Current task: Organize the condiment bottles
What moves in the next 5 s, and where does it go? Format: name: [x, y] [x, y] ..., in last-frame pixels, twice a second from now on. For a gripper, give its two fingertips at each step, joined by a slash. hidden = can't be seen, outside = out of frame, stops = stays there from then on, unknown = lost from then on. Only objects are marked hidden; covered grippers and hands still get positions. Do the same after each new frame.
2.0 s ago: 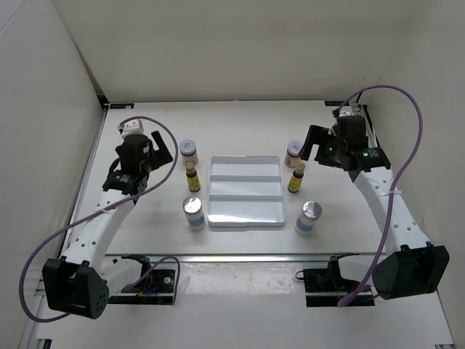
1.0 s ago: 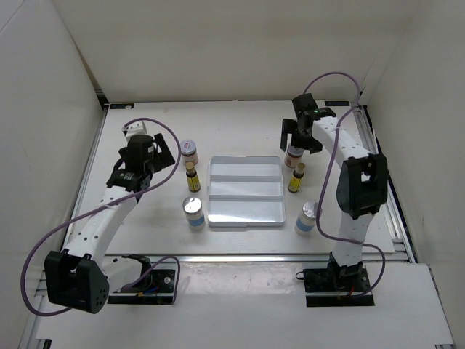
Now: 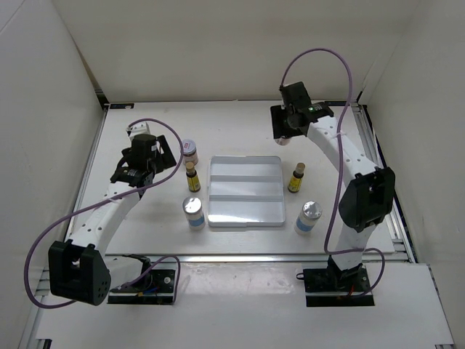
white-lidded spice jar: [284, 133] [277, 148] [269, 162] stops
white-lidded spice jar: [189, 152] [189, 152] [189, 152] [189, 152] [189, 152] [188, 143] [200, 135] [224, 146] [227, 154] [226, 157] [222, 164]
robot's left gripper: [146, 165]/[169, 157] [147, 165]/[169, 157] [148, 166]/[171, 159] [160, 142]/[183, 137] [179, 151]/[200, 150] [178, 151]/[194, 151] [201, 125]/[218, 128] [216, 144]/[233, 148] [222, 152]/[238, 154] [222, 157]/[238, 158] [217, 165]/[233, 167]
robot's right gripper: [278, 135]/[295, 133] [259, 162]/[274, 158] [262, 168]/[277, 165] [259, 160]/[282, 157] [256, 157]/[280, 154] [258, 168]/[282, 165] [262, 167]/[286, 163] [267, 168]/[292, 165] [272, 169]/[297, 167] [282, 165]/[308, 164] [281, 167]/[307, 166]

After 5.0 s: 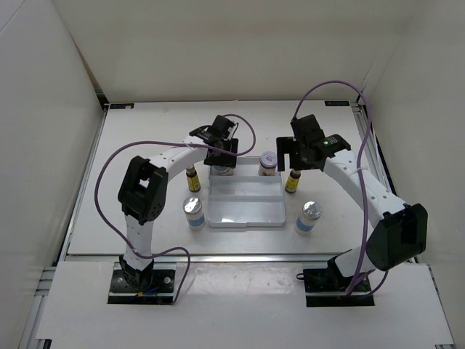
small yellow-label bottle: [294, 179] [294, 179] [294, 179] [294, 176] [298, 170] [286, 164] [275, 174] [273, 179] stops
small yellow-label bottle: [193, 177] [193, 177] [193, 177] [193, 177] [193, 177] [193, 177] [193, 177] [193, 177] [193, 177] [196, 176] [211, 159]
robot's left gripper: [217, 165]/[233, 167] [221, 163]/[237, 164] [216, 163]/[238, 166] [213, 144]/[236, 147] [194, 125]/[219, 127] [184, 141]/[209, 143] [178, 146]/[203, 147] [178, 156]/[203, 158] [182, 166]/[204, 167] [191, 169]/[199, 169] [205, 151]/[214, 152]
robot's right gripper: [281, 167]/[307, 166] [283, 174]/[307, 173] [289, 177]/[304, 176] [293, 175]/[300, 175] [297, 174]/[305, 173] [285, 165]/[293, 164] [274, 177]/[282, 176] [272, 179]/[280, 178] [267, 176]/[288, 173] [269, 166]/[292, 164] [273, 170]/[296, 168]

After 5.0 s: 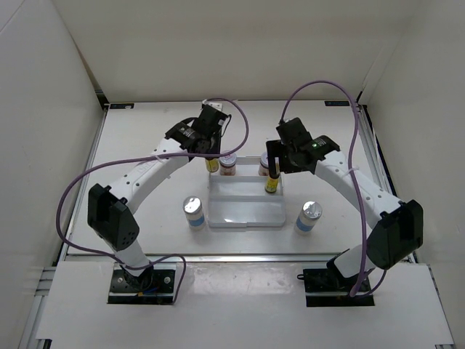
small yellow-label bottle: [211, 159] [220, 172] [224, 179] stops
silver-capped blue-label shaker: [308, 217] [308, 217] [308, 217] [308, 217] [308, 217] [307, 218] [305, 220] [303, 216] [297, 200] [277, 198] [273, 202]
robot's left gripper: [205, 151]/[214, 152] [216, 162]/[224, 163] [219, 169]/[228, 170] [214, 168]/[235, 171] [210, 162]/[234, 165] [185, 139]/[212, 140] [170, 155]/[197, 154] [168, 158]/[195, 158] [167, 161]/[194, 160] [163, 177]/[190, 176] [166, 188]/[193, 187]
robot's right gripper: [273, 170]/[296, 168] [276, 171]/[301, 168] [281, 177]/[308, 174] [284, 180]/[311, 178] [289, 184]/[317, 184] [289, 200]/[316, 203] [288, 214]/[314, 218] [295, 217]/[313, 220] [287, 193]/[305, 194] [268, 196]/[284, 194] [263, 201]/[285, 198]

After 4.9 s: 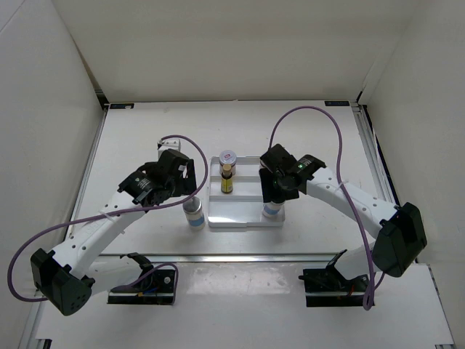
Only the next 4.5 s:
silver-capped blue-label shaker: [194, 213] [194, 213] [194, 213] [197, 208] [207, 194] [219, 194] [223, 198] stops
robot's left gripper: [165, 187]/[191, 185] [174, 192]/[200, 192] [182, 207]/[207, 208] [184, 210]/[202, 210] [189, 192]/[208, 192] [211, 189]/[230, 192] [216, 192]/[234, 195] [211, 192]/[236, 196] [195, 168]/[223, 171] [144, 165]/[174, 162]
robot's right gripper: [266, 200]/[283, 198] [258, 189]/[285, 187] [259, 190]/[285, 187] [263, 193]/[289, 191] [270, 191]/[297, 189] [275, 194]/[302, 192] [277, 194]/[305, 192] [279, 194]/[307, 193] [285, 193]/[313, 192] [292, 178]/[322, 177]

